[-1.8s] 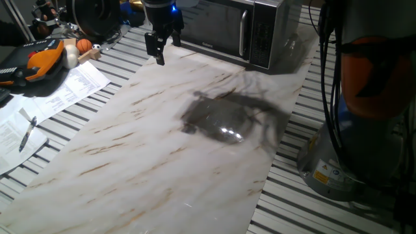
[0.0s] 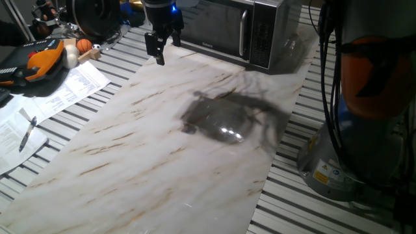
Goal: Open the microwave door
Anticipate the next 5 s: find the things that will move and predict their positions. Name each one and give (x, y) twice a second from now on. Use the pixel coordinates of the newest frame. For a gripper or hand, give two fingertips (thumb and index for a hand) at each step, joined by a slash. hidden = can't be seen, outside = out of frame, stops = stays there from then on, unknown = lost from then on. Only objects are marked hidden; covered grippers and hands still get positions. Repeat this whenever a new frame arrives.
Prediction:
human hand: (50, 13)/(44, 19) (50, 13)/(44, 19) (50, 13)/(44, 19) (50, 13)/(44, 19) (50, 13)/(44, 19) (50, 12)/(44, 19) (50, 12)/(44, 19) (47, 10)/(40, 17) (39, 7)/(33, 13) outside outside
gripper: (161, 61)/(177, 44) (161, 61)/(177, 44) (161, 61)/(177, 44) (165, 61)/(174, 48) (169, 59)/(172, 54) (171, 56)/(171, 56) (171, 56)/(171, 56) (171, 56)/(171, 56) (171, 56)/(171, 56) (171, 56)/(171, 56) (176, 50)/(176, 50)

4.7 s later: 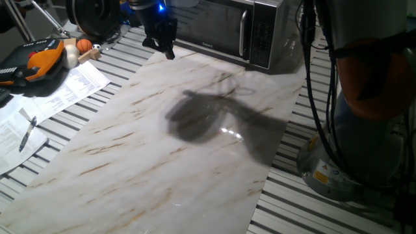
human hand: outside outside outside outside outside (29, 3)/(23, 12) (31, 3)/(25, 14) (34, 2)/(27, 10) (38, 3)/(31, 12) (42, 4)/(36, 15) (44, 6)/(39, 18)
gripper: (171, 55)/(171, 55) (180, 48)/(180, 48) (193, 42)/(193, 42) (209, 37)/(209, 37) (210, 31)/(210, 31) (210, 31)/(210, 31) (211, 28)/(212, 27) (215, 29)/(217, 25) (220, 32)/(223, 26) (226, 32)/(229, 26) (231, 35)/(233, 29)

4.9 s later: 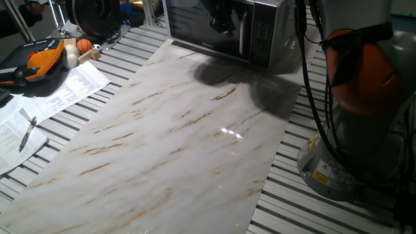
gripper: (231, 34)/(233, 29) (233, 35)/(235, 29) (231, 35)/(233, 29) (231, 33)/(232, 27) (231, 31)/(232, 24) (233, 30)/(233, 23) (235, 31)/(235, 25) (236, 33)/(237, 26) stops

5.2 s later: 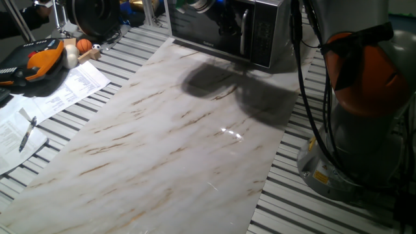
human hand: (50, 5)/(46, 16) (50, 6)/(46, 17) (50, 6)/(46, 17) (49, 5)/(45, 16) (48, 5)/(44, 16) (46, 6)/(42, 17) (45, 6)/(40, 17) (42, 5)/(38, 16) (39, 4)/(34, 14) (36, 3)/(31, 12) outside
gripper: (239, 34)/(239, 31) (239, 36)/(239, 33) (240, 36)/(240, 32) (239, 35)/(239, 32) (237, 33)/(237, 31) (236, 31)/(236, 31) (236, 32)/(236, 32) (236, 33)/(236, 33) (232, 32)/(232, 32) stops

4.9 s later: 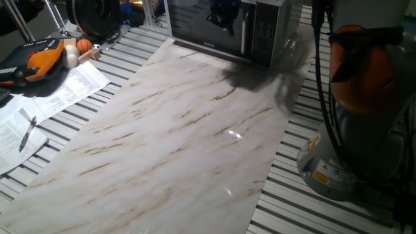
gripper: (230, 33)/(230, 33) (231, 33)/(231, 33) (232, 31)/(232, 31) (232, 30)/(232, 30) (231, 30)/(234, 29) (230, 26)/(238, 25) (233, 23)/(242, 23) (234, 21)/(246, 22) (235, 19)/(247, 21) stops

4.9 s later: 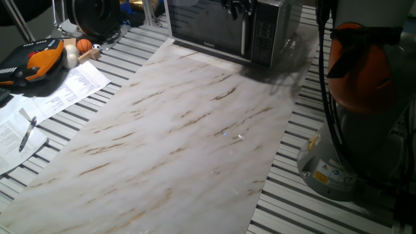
microwave door: (212, 25) (212, 25) (211, 25) (211, 25) (211, 25) (210, 24) (209, 24) (208, 24) (205, 24) (202, 25) (200, 26)
gripper: (236, 18)/(249, 19) (239, 19)/(247, 20) (238, 19)/(247, 20) (238, 19)/(247, 20) (239, 19)/(247, 20) (240, 20)/(245, 20) (239, 22)/(244, 22) (238, 23)/(242, 24) (233, 23)/(237, 24) (225, 25)/(229, 26) (217, 25)/(224, 28)

